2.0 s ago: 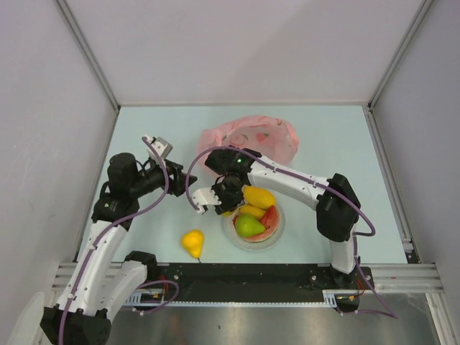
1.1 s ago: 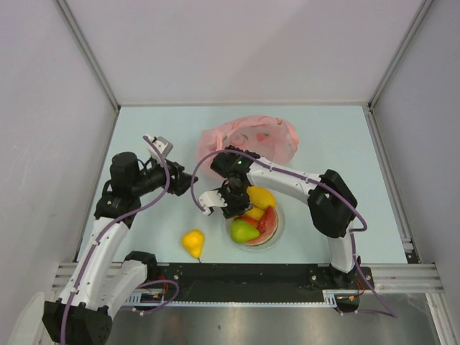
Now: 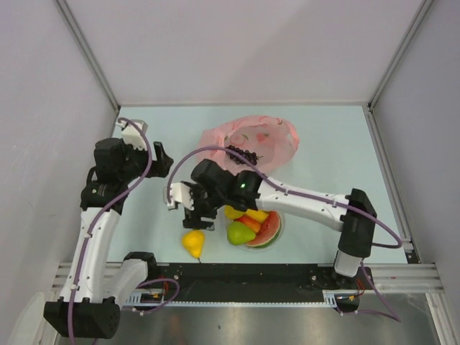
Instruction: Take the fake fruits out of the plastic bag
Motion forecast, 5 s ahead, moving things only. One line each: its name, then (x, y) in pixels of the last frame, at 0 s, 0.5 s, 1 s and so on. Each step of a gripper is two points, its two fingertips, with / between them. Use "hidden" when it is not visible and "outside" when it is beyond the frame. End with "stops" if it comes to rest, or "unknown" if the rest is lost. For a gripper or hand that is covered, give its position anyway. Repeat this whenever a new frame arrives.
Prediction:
yellow pear: (193, 244) (193, 244) (205, 235) (237, 208) (253, 203) (256, 211) (255, 213) (252, 216) stops
robot's left gripper: (150, 158)/(172, 160) (136, 156)/(158, 154) (143, 157)/(163, 155) (150, 139)/(169, 138) (151, 130)/(170, 129) (152, 133)/(171, 132) (153, 126)/(172, 125) (167, 125)/(184, 128) (208, 151)/(218, 164) (219, 153)/(219, 153) (214, 163)/(214, 163)
robot's right gripper: (193, 229)/(191, 205) (190, 251)/(191, 228) (192, 242)/(191, 229) (225, 175)/(227, 159) (253, 205)/(250, 191) (255, 211)/(250, 199) (257, 216)/(248, 198) (258, 184)/(254, 161) (255, 139)/(259, 132) (241, 160)/(247, 147) (240, 165)/(245, 152)

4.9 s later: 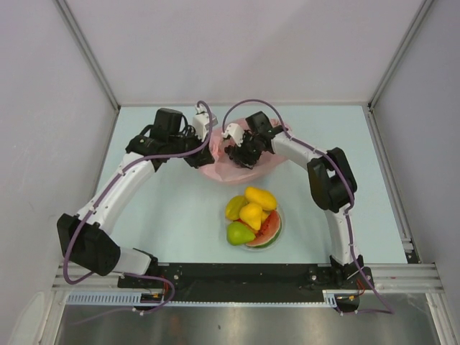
dark grape bunch: (241, 156) (238, 154) (243, 147) (234, 198) (243, 207) (251, 212) (259, 218) (265, 224) (268, 229) (272, 233) (272, 234)
watermelon slice: (266, 230) (266, 230) (266, 230) (266, 230) (266, 230) (266, 230) (266, 230) (266, 232) (268, 244) (271, 262) (272, 266)
robot's left gripper: (214, 161)/(214, 161) (213, 161)/(213, 161) (216, 154)/(216, 154) (219, 150)/(219, 150) (220, 148)/(220, 148) (220, 150)/(220, 150) (221, 149)/(221, 149) (223, 149)/(223, 149) (224, 148)/(224, 148) (229, 145)/(229, 145) (221, 147)/(229, 152)
robot's right gripper: (242, 166)/(248, 152) (241, 159)/(242, 156) (246, 140)/(247, 137) (235, 185)/(235, 181) (243, 202)/(243, 199) (250, 205)/(250, 202) (262, 210)/(261, 207) (266, 215)/(266, 212) (267, 217)/(265, 199) (278, 210)/(282, 184) (272, 254)/(269, 229)

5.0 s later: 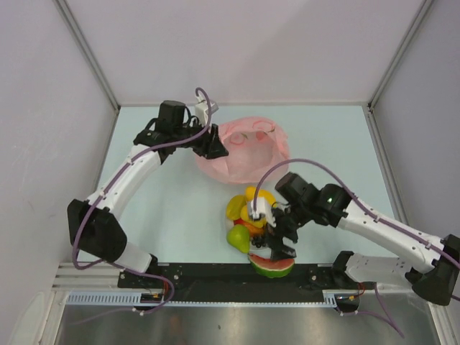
watermelon slice: (272, 266) (272, 266) (272, 266) (273, 268) (274, 269) (275, 273) (277, 276) hidden hidden (270, 277) (265, 223)
robot's left gripper: (220, 148)/(228, 153) (209, 142)/(218, 148) (193, 135)/(204, 142) (187, 135)/(198, 141) (181, 132)/(192, 138) (179, 131)/(190, 137) (177, 125)/(189, 131) (177, 126)/(188, 132) (174, 131)/(186, 137) (174, 129)/(187, 135) (175, 122)/(187, 128)
robot's right gripper: (271, 259)/(268, 234) (261, 279)/(259, 261) (260, 276)/(259, 262) (264, 278)/(263, 268) (266, 280)/(263, 269) (266, 277)/(263, 273) (273, 283)/(273, 283) (298, 294)/(274, 275) (281, 283)/(274, 276) (279, 277)/(271, 271) (275, 220)/(268, 214)

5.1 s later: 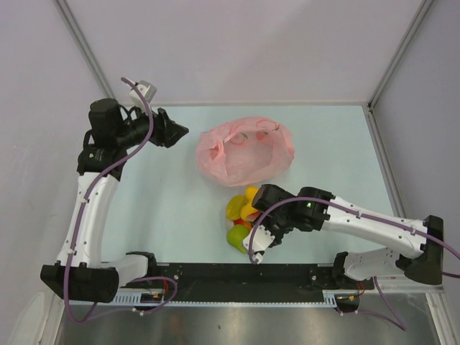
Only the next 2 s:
robot's left gripper: (175, 123)/(187, 129) (174, 124)/(187, 130) (171, 126)/(184, 131) (170, 126)/(183, 131) (160, 116)/(181, 125)
robot's right gripper: (274, 218)/(267, 211) (275, 221)/(267, 216) (276, 224)/(265, 217) (281, 217)/(265, 206) (302, 154)/(314, 129)

